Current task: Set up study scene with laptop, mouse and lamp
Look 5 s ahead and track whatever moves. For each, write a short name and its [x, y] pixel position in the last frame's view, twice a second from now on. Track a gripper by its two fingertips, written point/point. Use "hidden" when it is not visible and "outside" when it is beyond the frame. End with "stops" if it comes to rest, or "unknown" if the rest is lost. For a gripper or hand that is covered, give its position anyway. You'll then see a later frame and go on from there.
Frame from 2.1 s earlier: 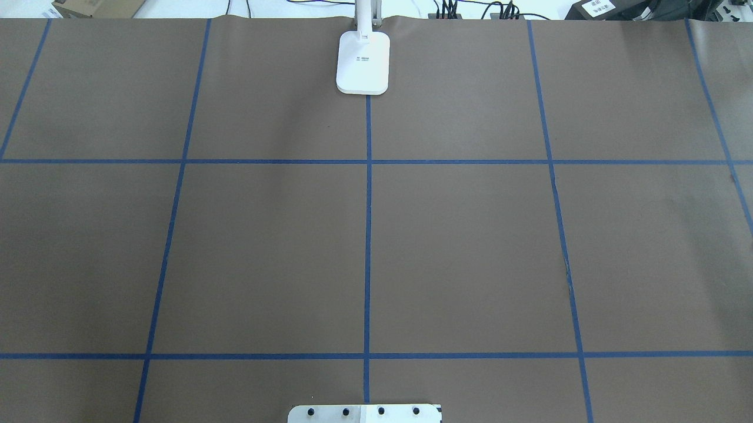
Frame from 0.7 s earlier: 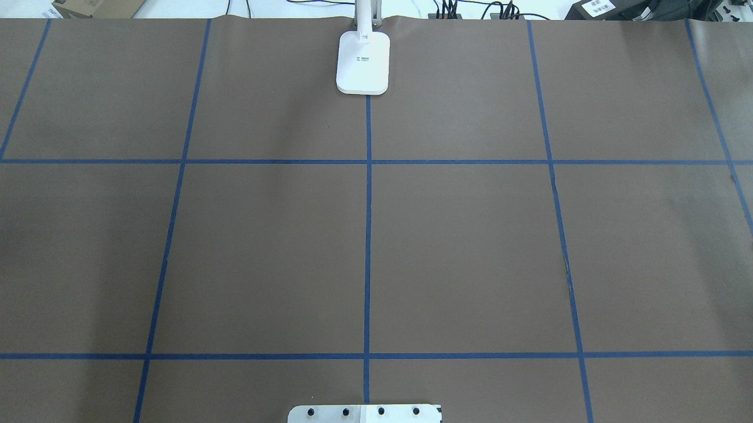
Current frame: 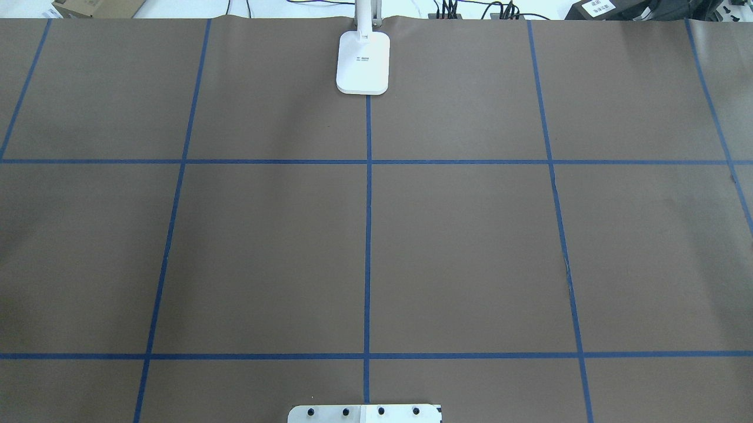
grey open laptop: hidden hidden [39, 171] [125, 163] [212, 155] [255, 148] [279, 148] [287, 148] [292, 148] stops
robot's left gripper: outside outside outside [76, 48]/[78, 45] [178, 71]/[178, 69] [230, 69]/[230, 67] [259, 71]/[259, 69] [272, 75]/[272, 74] [282, 77]/[282, 75] [280, 80]/[280, 77] [276, 92]/[279, 57]

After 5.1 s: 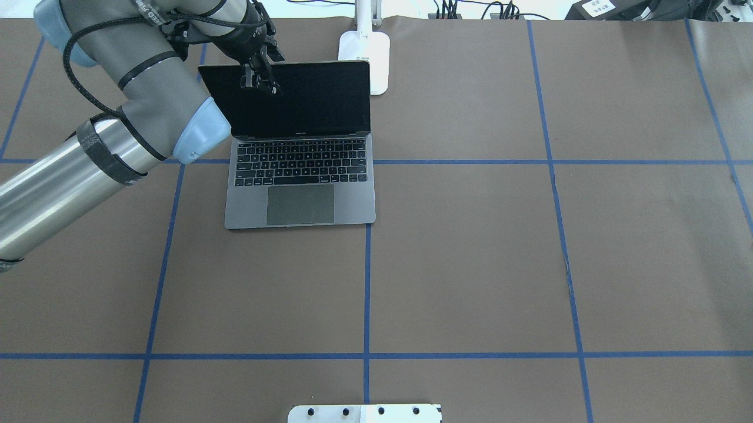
robot's left gripper: [274, 93]/[277, 53] [223, 112]/[241, 63] [126, 148]/[163, 107] [22, 177]/[71, 150] outside outside outside outside stops

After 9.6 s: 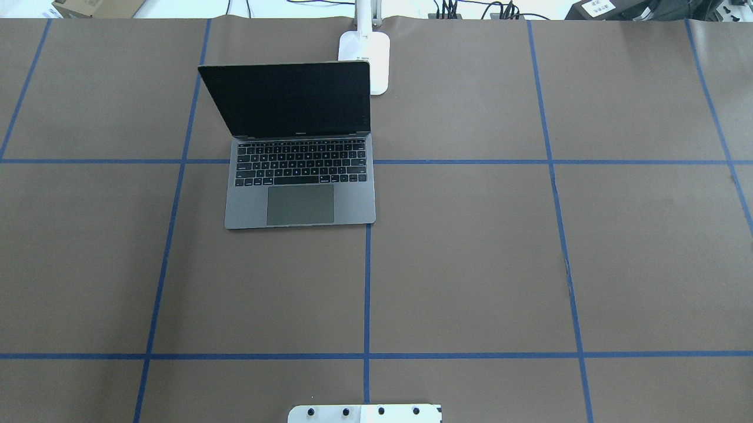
black mouse pad: hidden hidden hidden [742, 303] [707, 234] [642, 167] [556, 164] [490, 181] [459, 191] [456, 180] [433, 169]
robot's right gripper: outside outside outside outside outside [686, 156]/[686, 156] [586, 144]/[586, 144] [509, 173]/[509, 173] [477, 163]/[477, 163] [455, 148]/[455, 148] [428, 138]/[428, 138]

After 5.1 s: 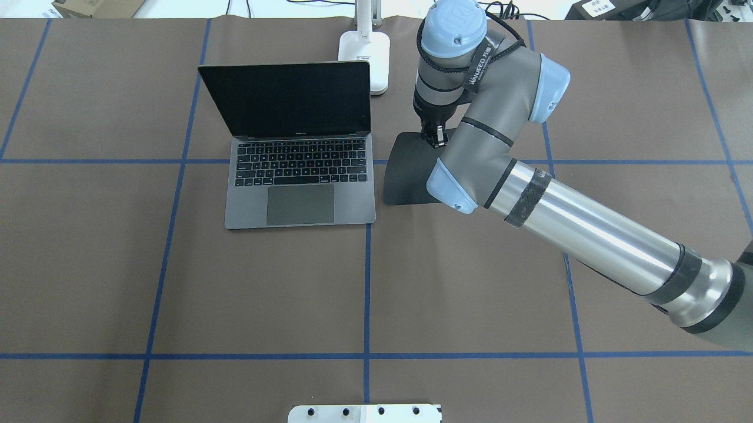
robot's right gripper: [426, 137]/[426, 137] [418, 133]/[418, 133] [413, 121]/[420, 144] [437, 118]/[469, 149] [519, 123]/[563, 139] [625, 147]/[675, 147] [694, 166]/[744, 165] [699, 169]/[749, 169] [701, 171]/[751, 171] stops

